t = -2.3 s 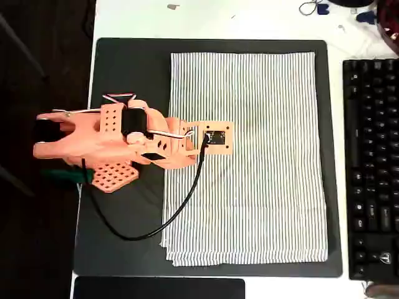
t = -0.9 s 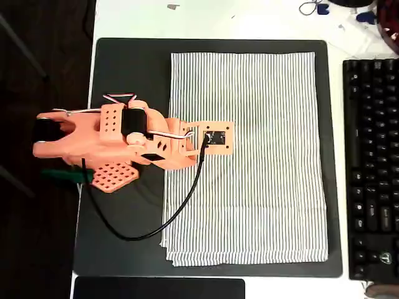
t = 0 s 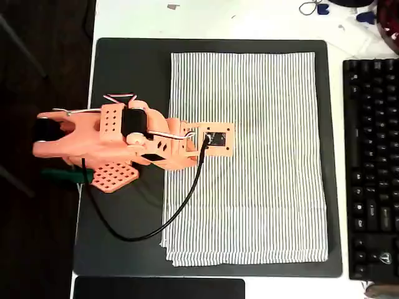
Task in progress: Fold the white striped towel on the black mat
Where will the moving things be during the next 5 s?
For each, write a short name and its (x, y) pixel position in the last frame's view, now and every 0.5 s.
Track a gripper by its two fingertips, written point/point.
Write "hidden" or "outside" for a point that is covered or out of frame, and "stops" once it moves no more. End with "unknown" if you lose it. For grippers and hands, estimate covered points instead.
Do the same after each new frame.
white striped towel: (245, 158) (245, 158) (245, 158) (245, 158) (245, 158) (245, 158) (245, 158) (245, 158) (244, 170) (245, 174) (246, 217)
orange robot gripper: (188, 146)/(188, 151) (189, 132)/(189, 138) (189, 118)/(189, 124) (189, 103)/(190, 109) (200, 71)/(201, 79) (216, 48)/(219, 61) (232, 45)/(237, 66) (238, 54)/(241, 70) (241, 71)/(242, 77) (236, 85)/(237, 91) (237, 171)/(236, 176)

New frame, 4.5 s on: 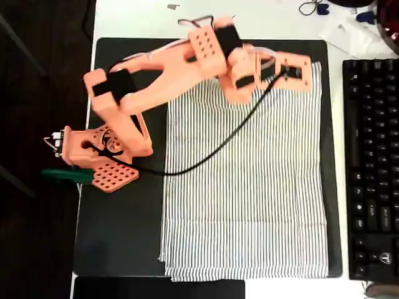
white striped towel: (245, 174) (246, 217) (245, 220) (244, 222) (244, 222) (244, 222) (244, 222) (236, 221) (226, 220) (240, 224) (251, 228)
orange robot gripper: (236, 85)/(237, 91) (237, 171)/(236, 176) (227, 216)/(225, 221) (229, 237)/(219, 261) (208, 231)/(188, 252) (201, 226)/(176, 237) (193, 220)/(164, 223) (179, 215)/(163, 216) (175, 212)/(169, 213) (226, 216)/(221, 217) (295, 217)/(271, 224)

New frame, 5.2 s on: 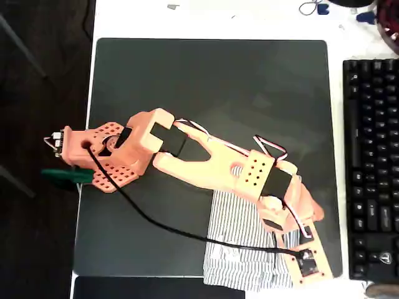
white striped towel: (254, 229) (254, 229) (254, 228) (265, 217) (276, 206) (286, 177) (292, 160) stops
orange robot gripper: (322, 216)/(287, 227) (265, 183)/(252, 206) (260, 173)/(256, 203) (271, 162)/(269, 180) (282, 151)/(282, 157) (288, 122)/(289, 139) (292, 103)/(295, 132) (256, 119)/(257, 147) (209, 135)/(209, 156) (199, 139)/(199, 153) (189, 143)/(190, 151)

